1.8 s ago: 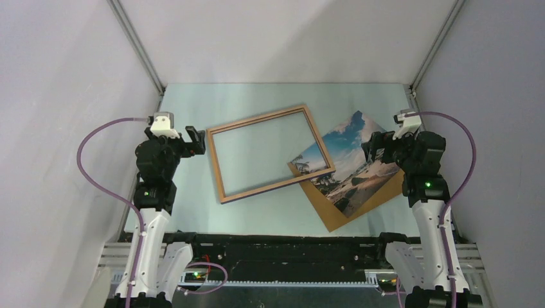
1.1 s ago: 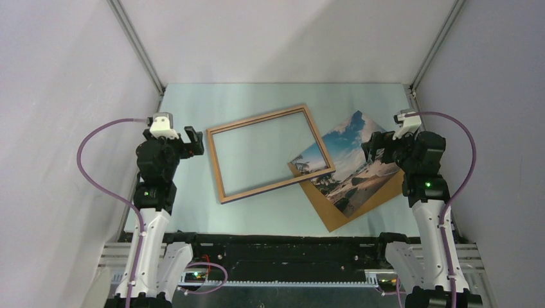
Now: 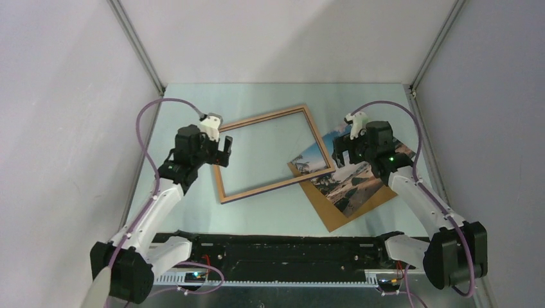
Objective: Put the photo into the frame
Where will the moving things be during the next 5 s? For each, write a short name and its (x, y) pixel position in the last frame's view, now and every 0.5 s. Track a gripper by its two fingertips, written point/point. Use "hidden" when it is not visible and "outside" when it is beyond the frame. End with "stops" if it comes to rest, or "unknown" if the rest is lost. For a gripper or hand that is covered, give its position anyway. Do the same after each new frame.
wooden picture frame: (267, 151) (267, 151) (267, 151) (267, 151) (267, 151) (267, 153) (249, 152) (235, 152) (229, 155) (233, 156) (235, 155)
robot's left gripper: (205, 144)/(228, 151) (214, 151)/(235, 163) (245, 173)/(258, 192) (266, 178)/(275, 197) (270, 181)/(278, 195) (274, 186)/(277, 190) (269, 181)/(273, 185) (259, 174)/(264, 175) (263, 165)/(267, 165) (272, 158)/(276, 156) (274, 157)/(278, 155)
robot's right gripper: (333, 155)/(354, 146) (323, 156)/(339, 148) (325, 155)/(341, 149) (341, 149)/(358, 144) (346, 154)/(364, 149) (350, 154)/(368, 150) stops

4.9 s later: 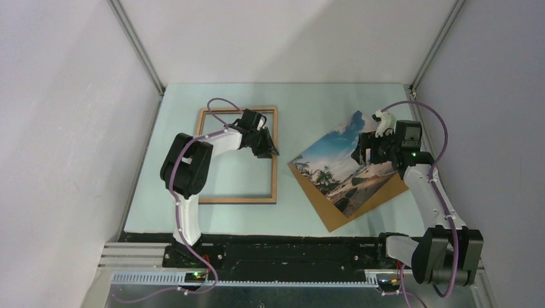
robot's left gripper: (274, 157)/(278, 155) (277, 159)/(281, 157) (275, 161)/(288, 156) (267, 161)/(286, 158) (284, 140)/(302, 139) (293, 141)/(312, 140) (292, 142)/(311, 141) (295, 144)/(313, 141) (296, 145)/(313, 141) stops
robot's right gripper: (353, 155)/(370, 151) (353, 155)/(371, 151) (355, 154)/(375, 151) (359, 153)/(381, 152) (362, 156)/(382, 161) (363, 155)/(380, 163) (362, 154)/(377, 163) (361, 149)/(373, 160) stops

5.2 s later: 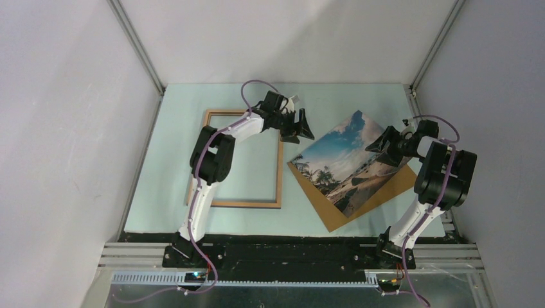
clear glazing sheet: (325, 155) (325, 155) (325, 155) (326, 155) (326, 154) (326, 154) (325, 152) (321, 151) (304, 149) (279, 147) (249, 150)
robot's left gripper: (301, 142)/(314, 138) (306, 137)/(317, 132) (303, 143)/(314, 136) (304, 142)/(316, 132) (308, 163)/(320, 150) (303, 156)/(316, 146) (299, 146)/(309, 142) (301, 143)/(301, 143) (289, 138)/(289, 138) (265, 132)/(265, 132) (232, 133)/(232, 133)
robot's right gripper: (366, 149)/(376, 159) (367, 149)/(377, 159) (367, 149)/(377, 158) (367, 148)/(376, 157) (361, 150)/(369, 160) (361, 151)/(368, 160) (361, 151)/(368, 160) (361, 151)/(368, 160) (362, 143)/(370, 152) (332, 142)/(346, 142) (306, 139)/(320, 135)

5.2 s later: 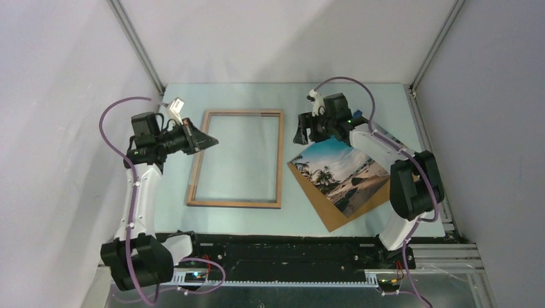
wooden picture frame: (239, 158) (239, 158) (239, 158) (245, 159) (252, 159) (258, 161) stops
beach photo: (353, 161) (353, 161) (353, 161) (357, 161) (362, 162) (369, 163) stops
brown backing board: (353, 174) (353, 174) (353, 174) (357, 174) (361, 175) (368, 175) stops
clear glazing sheet: (234, 151) (229, 153) (227, 153) (228, 149) (230, 145) (240, 143) (251, 146) (257, 154) (258, 159) stops
robot's left gripper: (217, 141)/(217, 141) (210, 143)/(210, 143) (210, 144)/(210, 144) (211, 142)/(211, 142) (212, 134)/(212, 134) (223, 129)/(223, 129) (235, 131)/(235, 131) (243, 145)/(243, 145) (244, 156)/(244, 155) (242, 161)/(246, 155) (241, 154)/(249, 145)
robot's right gripper: (294, 141)/(308, 137) (275, 152)/(289, 148) (278, 156)/(289, 153) (281, 154)/(286, 153) (293, 152)/(297, 151) (297, 153)/(306, 150) (309, 138)/(321, 137) (312, 142)/(324, 141) (299, 149)/(310, 146) (295, 156)/(306, 153) (295, 157)/(306, 154)

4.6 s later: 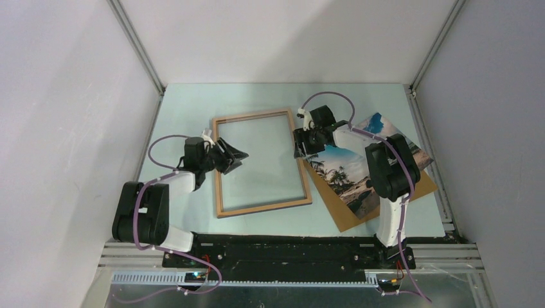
clear glazing sheet: (259, 160) (259, 160) (259, 160) (259, 160) (258, 160) (255, 160) (247, 160) (249, 159) (251, 158) stops
robot's left gripper: (241, 162)/(247, 154) (241, 155)/(249, 145) (238, 150)/(248, 141) (242, 148)/(244, 146) (241, 149)/(241, 149) (239, 153)/(239, 153) (229, 155)/(229, 155) (233, 155)/(233, 155) (235, 152)/(235, 152) (236, 149)/(236, 149) (236, 146)/(236, 146)
robot's right gripper: (295, 157)/(306, 153) (295, 157)/(306, 154) (295, 158)/(306, 153) (295, 157)/(306, 153) (297, 151)/(312, 146) (301, 141)/(316, 136) (301, 145)/(316, 141) (300, 146)/(315, 142) (300, 149)/(314, 145) (298, 155)/(309, 152) (299, 157)/(305, 156)

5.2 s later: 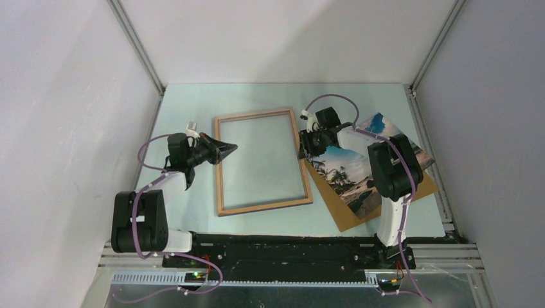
robot's left gripper: (236, 146)/(236, 146) (238, 145)/(238, 145) (240, 145)/(240, 145) (242, 150)/(242, 148) (243, 151)/(243, 150) stops

